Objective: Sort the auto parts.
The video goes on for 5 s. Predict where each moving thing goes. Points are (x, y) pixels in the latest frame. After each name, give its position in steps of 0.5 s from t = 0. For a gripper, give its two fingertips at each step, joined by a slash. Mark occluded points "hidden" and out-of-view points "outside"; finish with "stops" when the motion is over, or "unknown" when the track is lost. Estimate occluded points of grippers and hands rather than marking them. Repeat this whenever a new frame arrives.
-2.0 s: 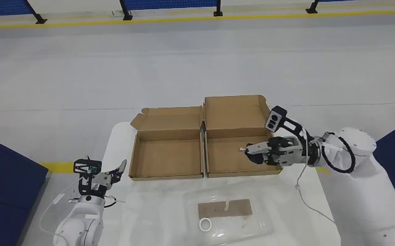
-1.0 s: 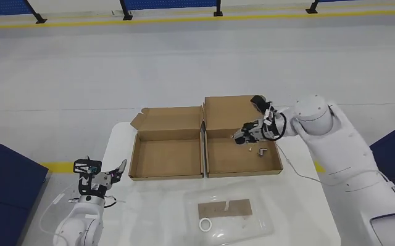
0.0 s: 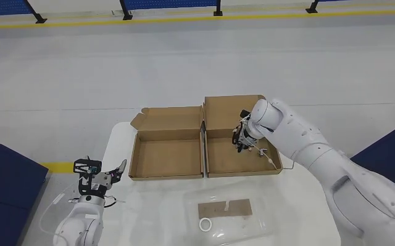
small metal fitting: (237, 148) (241, 153) stops
robot's left gripper: (89, 157)/(128, 161) (89, 157)/(128, 161) (89, 157)/(128, 161) (89, 157)/(128, 161) (89, 157)/(128, 161) (89, 157)/(128, 161) (89, 157)/(128, 161) (89, 157)/(128, 161) (89, 157)/(128, 161) (99, 159)/(137, 166) (149, 168)/(177, 197)
robot's right gripper: (236, 148)/(237, 148) (240, 150)/(241, 151) (242, 153)/(242, 153) (236, 150)/(246, 156) (223, 131)/(248, 147) (216, 119)/(236, 137) (241, 142)/(249, 159) (266, 169)/(263, 181) stops

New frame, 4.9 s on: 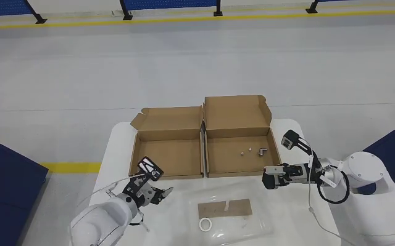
robot's left gripper: (144, 163)/(174, 190) (162, 169)/(186, 204) (192, 188)/(207, 232) (201, 197)/(210, 242) (207, 199)/(216, 243) (202, 199)/(210, 240) (204, 203)/(210, 243) (205, 214)/(208, 230) (204, 213)/(206, 229) (210, 215)/(213, 231) (209, 215)/(211, 230)

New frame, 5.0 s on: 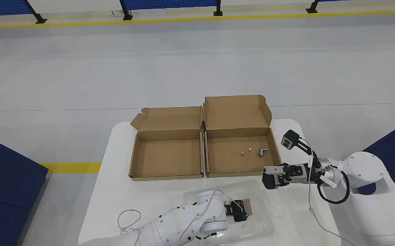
silver metal ring: hidden hidden hidden hidden hidden hidden (221, 210) (213, 195) (208, 184) (202, 175) (198, 170)
robot's left gripper: (209, 215)/(211, 230) (211, 217)/(213, 231) (211, 220)/(213, 229) (212, 222)/(212, 223) (218, 213)/(218, 214) (223, 211)/(223, 212) (221, 204)/(221, 205) (215, 188)/(215, 189) (211, 184)/(211, 185) (208, 167)/(208, 168) (204, 165)/(205, 166)

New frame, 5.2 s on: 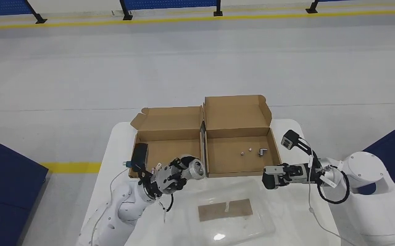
silver metal ring: (197, 169) (183, 170) (161, 168) (143, 163) (130, 158) (152, 168) (170, 170) (182, 164) (194, 163) (171, 160) (166, 159)
robot's left gripper: (200, 162)/(200, 163) (180, 160)/(179, 162) (168, 158)/(168, 160) (145, 150)/(144, 152) (121, 142)/(120, 143) (159, 153)/(159, 156) (178, 154)/(178, 157) (190, 148)/(190, 150) (203, 145)/(202, 148) (190, 144)/(189, 146) (170, 142)/(169, 144)

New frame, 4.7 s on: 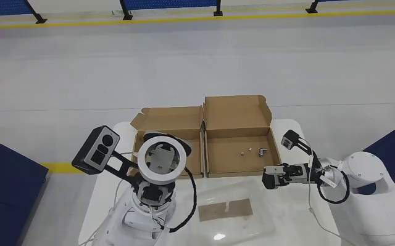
silver metal ring: (162, 159) (168, 159) (175, 159) (192, 160) (210, 159) (217, 153) (215, 150) (213, 148) (195, 148) (186, 145) (183, 143)
robot's left gripper: (174, 141)/(174, 144) (172, 142)/(171, 144) (174, 142)/(174, 145) (208, 145)/(208, 146) (211, 150)/(211, 152) (215, 147)/(216, 148) (212, 145)/(213, 145) (209, 144)/(210, 145) (189, 147)/(189, 146) (183, 151)/(184, 151) (177, 144)/(178, 143)

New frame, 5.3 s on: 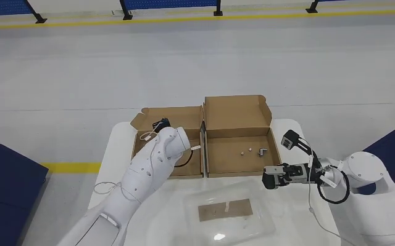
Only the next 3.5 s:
robot's left gripper: (173, 149)/(174, 148) (173, 161)/(173, 160) (176, 165)/(177, 164) (169, 166)/(184, 158) (167, 153)/(192, 135) (173, 157)/(196, 134) (179, 159)/(195, 136) (180, 159)/(196, 138)

